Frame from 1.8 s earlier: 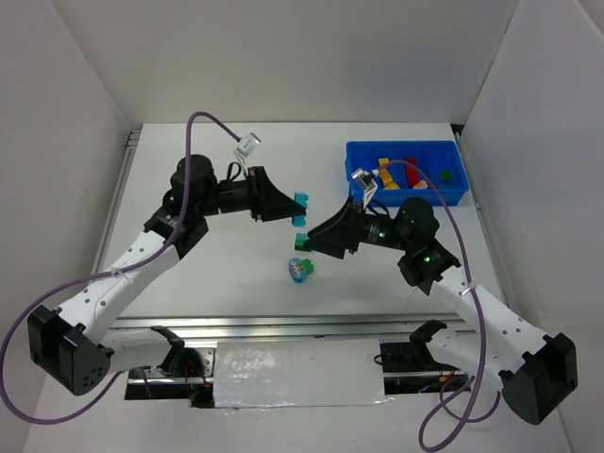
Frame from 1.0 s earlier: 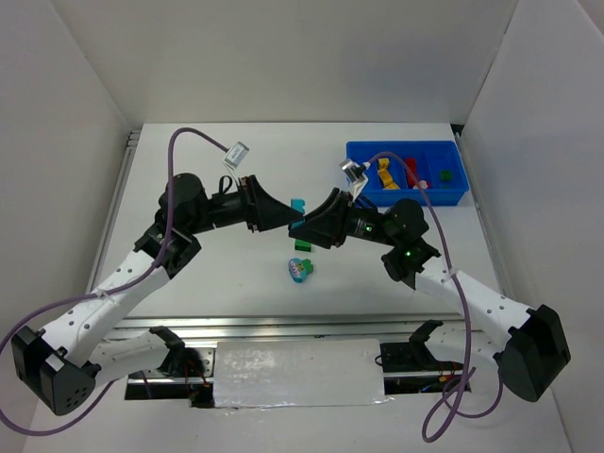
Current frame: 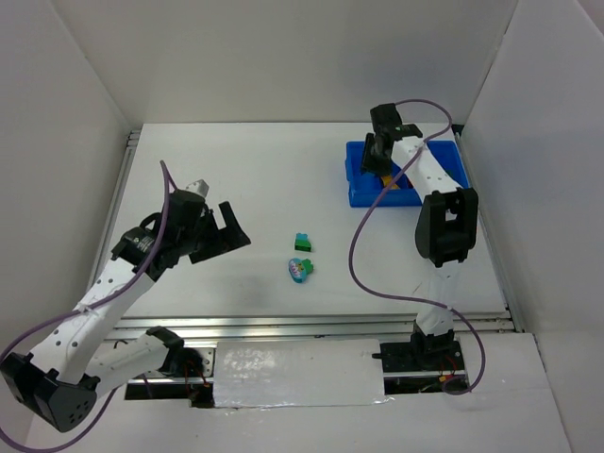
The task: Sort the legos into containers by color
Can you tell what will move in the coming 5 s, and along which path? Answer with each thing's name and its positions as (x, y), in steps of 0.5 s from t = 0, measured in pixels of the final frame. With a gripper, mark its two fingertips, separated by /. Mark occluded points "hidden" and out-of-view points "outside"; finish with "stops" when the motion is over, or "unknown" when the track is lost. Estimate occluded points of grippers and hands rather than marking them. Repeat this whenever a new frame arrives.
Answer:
green sloped brick: (303, 245) (303, 245) (303, 245) hidden (303, 245) (303, 245) (304, 245) (308, 216) (311, 198) stops
robot's left gripper: (219, 251)/(249, 240) (220, 256)/(250, 246) (208, 261)/(239, 250) (205, 257)/(237, 245) (212, 257)/(243, 246) (216, 259)/(247, 249) (219, 258)/(250, 249) (249, 240)/(274, 235) (296, 208)/(315, 211) (309, 204)/(324, 209) (310, 204)/(322, 207)
robot's right gripper: (365, 172)/(376, 175) (355, 169)/(382, 174) (286, 220)/(319, 215) (293, 264)/(323, 256) (285, 243)/(314, 240) (295, 236)/(317, 236) (299, 239)/(310, 239) (305, 208)/(316, 214) (309, 187)/(318, 197) (314, 188)/(322, 198) (309, 185)/(317, 195)

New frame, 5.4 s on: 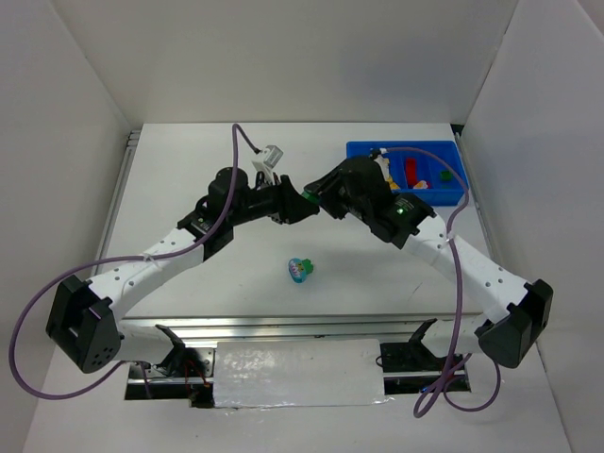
small teal brick: hidden hidden (318, 225) (316, 230) (337, 199) (358, 173) (362, 176) hidden (361, 182) (361, 182) hidden
green sloped brick: (310, 198) (310, 208) (308, 226) (306, 231) (294, 228) (280, 228) (278, 229) (286, 228) (290, 228) (288, 231) (303, 218)
robot's left gripper: (309, 205)/(318, 207) (307, 204)/(315, 208) (312, 235)/(312, 241) (310, 237)/(310, 244) (299, 233)/(301, 241) (285, 232)/(288, 239) (280, 234)/(285, 242) (293, 233)/(295, 241) (296, 234)/(296, 242) (295, 236)/(294, 244) (276, 215)/(295, 226)
robot's right gripper: (306, 186)/(315, 196) (322, 174)/(340, 195) (328, 215)/(325, 200) (312, 234)/(308, 223) (333, 194)/(337, 191) (362, 150)/(373, 155) (352, 153)/(379, 165) (305, 219)/(302, 201) (295, 226)/(293, 216) (288, 228)/(287, 222) (300, 211)/(303, 207)

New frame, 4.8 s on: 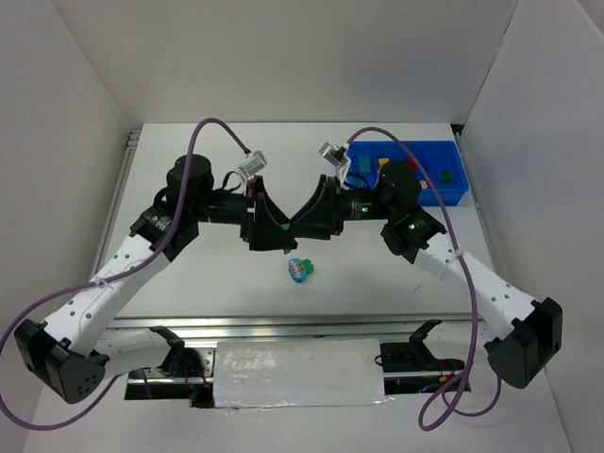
green sloped brick: (287, 233) (345, 195) (417, 172) (450, 173) (448, 172) stops
teal printed oval brick: (297, 271) (297, 271) (297, 271) (297, 271) (297, 271) (297, 271) (297, 271) (296, 271) (295, 266) (293, 251) (289, 244)
robot's left gripper: (292, 226)/(297, 243) (239, 209)/(269, 211) (217, 223)/(249, 224) (222, 241)/(253, 244) (233, 240)/(263, 244) (222, 229)/(255, 228) (194, 243)/(227, 229) (206, 254)/(238, 243) (206, 258)/(238, 247) (243, 238)/(270, 229) (276, 234)/(294, 223)
robot's right gripper: (286, 229)/(286, 224) (337, 178)/(346, 180) (427, 157)/(436, 163) (457, 163)/(465, 169) (451, 155)/(465, 166) (383, 151)/(412, 163) (282, 261)/(313, 254) (286, 274)/(316, 264) (287, 274)/(308, 266) (289, 264)/(309, 253) (284, 253)/(303, 240)

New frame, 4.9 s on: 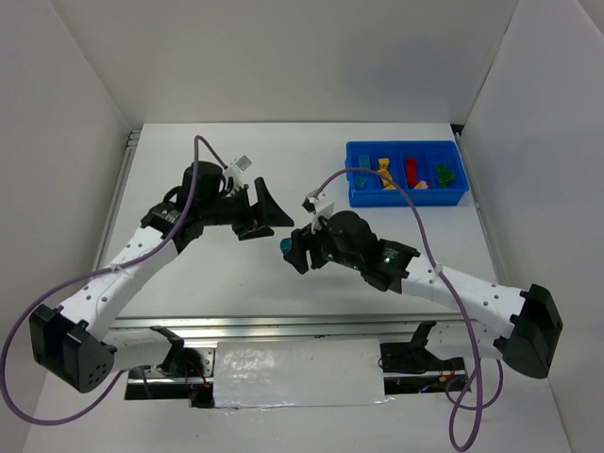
teal printed oval brick: (290, 245) (287, 240) (288, 236) (290, 244) (290, 253) (287, 249) (279, 253) (268, 260) (263, 264) (266, 262) (284, 243)
small green brick: hidden hidden (299, 227) (301, 235) (315, 234) (345, 205) (384, 185) (430, 171) (443, 167) (436, 168) hidden
robot's left gripper: (273, 233)/(292, 222) (291, 240)/(300, 235) (290, 231)/(298, 230) (293, 236)/(294, 242) (296, 245)/(296, 252) (294, 240)/(295, 247) (279, 244)/(283, 252) (267, 252)/(273, 260) (264, 255)/(270, 262) (264, 254)/(270, 261) (274, 235)/(283, 238)
robot's right gripper: (284, 255)/(303, 242) (282, 245)/(301, 232) (288, 246)/(308, 230) (314, 246)/(317, 230) (302, 249)/(300, 238) (331, 210)/(336, 208) (421, 150)/(430, 157) (459, 162)/(468, 168) (446, 161)/(455, 168) (438, 150)/(461, 168) (412, 154)/(438, 173)

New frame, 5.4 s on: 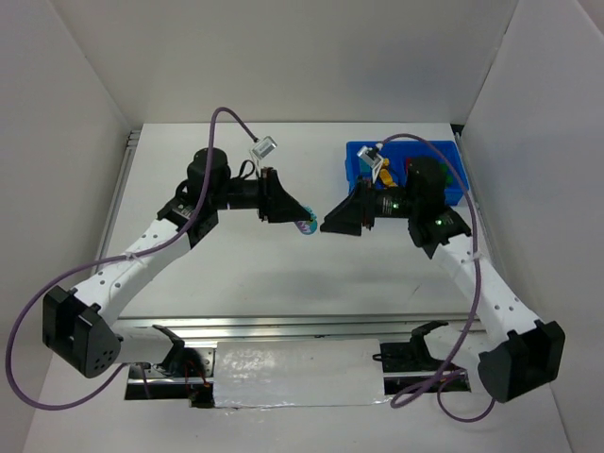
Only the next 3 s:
teal printed oval brick: (306, 220) (306, 222) (301, 215) (345, 182) (362, 168) stops
robot's left gripper: (306, 212)/(310, 215) (312, 214)/(311, 218) (304, 210)/(311, 219) (224, 212)/(255, 201) (206, 231)/(239, 221) (192, 226)/(227, 218) (153, 209)/(192, 197)
robot's right gripper: (321, 224)/(326, 216) (312, 236)/(311, 223) (301, 225)/(301, 220) (340, 176)/(351, 179) (359, 156)/(377, 159) (356, 150)/(387, 157) (420, 173)/(458, 181)

